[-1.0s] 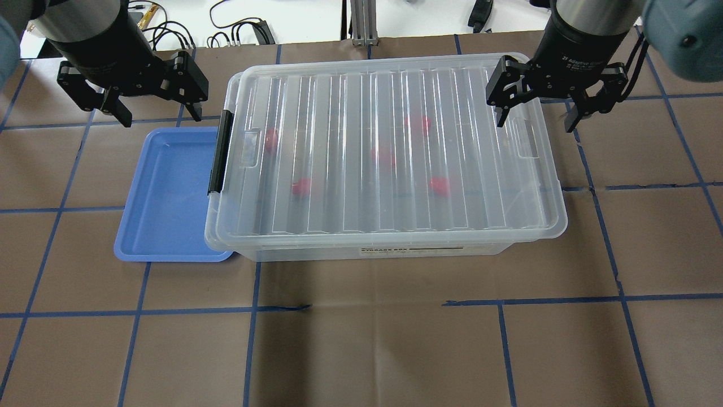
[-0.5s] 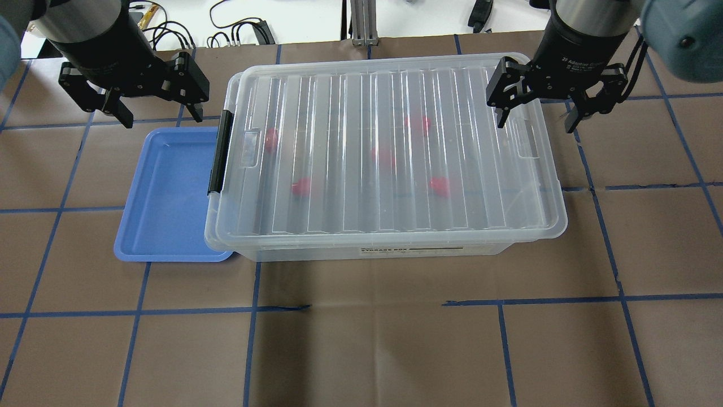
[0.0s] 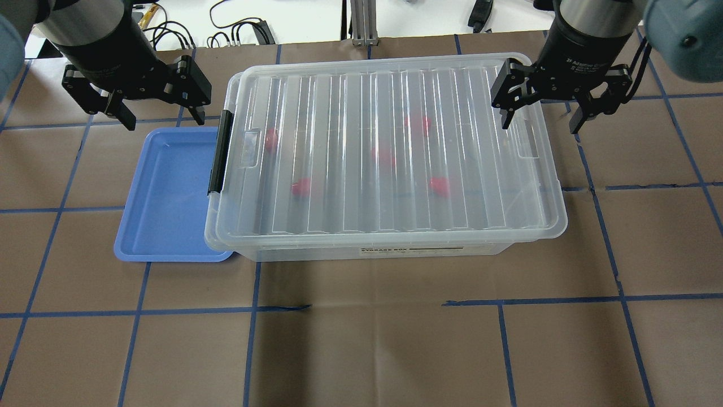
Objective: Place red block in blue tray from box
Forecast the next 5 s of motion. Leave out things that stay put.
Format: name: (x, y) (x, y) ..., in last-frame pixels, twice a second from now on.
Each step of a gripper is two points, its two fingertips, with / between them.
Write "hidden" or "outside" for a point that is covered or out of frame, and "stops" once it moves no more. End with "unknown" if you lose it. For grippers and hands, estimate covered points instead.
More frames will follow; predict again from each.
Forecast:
clear plastic box lid: (387, 147) (387, 147) (387, 147) (403, 147) (457, 144) (512, 143) (535, 144) stops
red block: (304, 188) (304, 188) (304, 188) (304, 188) (304, 188) (304, 188) (304, 188) (304, 188) (304, 188) (296, 181) (276, 165)
robot's left gripper: (137, 125)/(200, 120) (136, 124)/(199, 119) (134, 123)/(198, 119) (136, 122)/(199, 120) (149, 121)/(206, 131) (203, 127)/(239, 155) (261, 127)/(274, 164) (295, 151)/(299, 186) (304, 169)/(305, 202) (307, 176)/(307, 203) (301, 175)/(302, 188)
robot's right gripper: (506, 126)/(569, 130) (536, 135)/(593, 137) (533, 152)/(583, 152) (554, 155)/(603, 153) (609, 159)/(658, 152) (671, 167)/(722, 157) (702, 168)/outside (704, 146)/outside (622, 108)/(691, 108) (519, 109)/(585, 118) (501, 114)/(566, 122)

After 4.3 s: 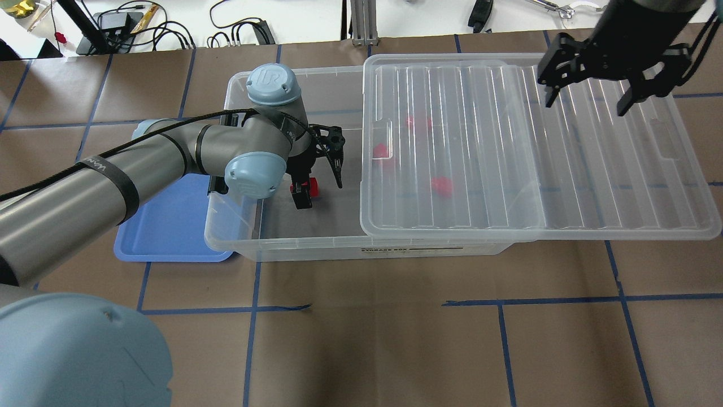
clear plastic box lid: (535, 144) (535, 144) (535, 144) (535, 144) (535, 144) (535, 144) (534, 143) (526, 142) (507, 142) (472, 143) (437, 145)
red block: (304, 188) (284, 172) (264, 156) (228, 142) (162, 147) (162, 181) (184, 199) stops
robot's left gripper: (306, 173)/(306, 205) (306, 180)/(307, 195) (286, 164)/(287, 177) (229, 135)/(231, 149) (158, 143)/(156, 157) (168, 180)/(165, 193) (188, 194)/(185, 207) (181, 170)/(173, 203) (162, 136)/(156, 171) (161, 102)/(167, 138) (162, 104)/(194, 130)
robot's right gripper: (551, 104)/(617, 111) (503, 113)/(568, 122) (501, 114)/(566, 122) (511, 113)/(576, 118) (633, 109)/(695, 107) outside outside (692, 165)/outside (668, 159)/(712, 167) (634, 160)/(678, 169) (589, 163)/(634, 172)

